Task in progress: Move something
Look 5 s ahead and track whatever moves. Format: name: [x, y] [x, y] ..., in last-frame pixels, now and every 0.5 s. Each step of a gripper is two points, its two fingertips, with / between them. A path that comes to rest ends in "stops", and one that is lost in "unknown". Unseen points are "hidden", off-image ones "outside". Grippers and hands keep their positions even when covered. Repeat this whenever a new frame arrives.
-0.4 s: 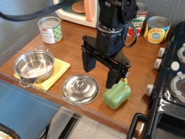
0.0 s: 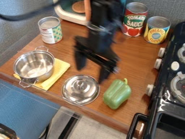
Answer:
can with green-dotted label: [50, 30] [50, 30] [50, 30] [51, 30] [51, 30] [54, 31] [66, 34] [79, 42] [91, 49] [100, 57] [104, 63]
black robot gripper: [79, 69]/[100, 83] [53, 49]/[72, 59] [26, 28]/[43, 34] [17, 19]/[34, 24] [21, 18]/[36, 23] [27, 19]/[42, 23] [42, 22]/[57, 26] [55, 28]/[71, 33] [68, 35]/[84, 39] [82, 39]/[99, 44] [98, 46]/[117, 51]

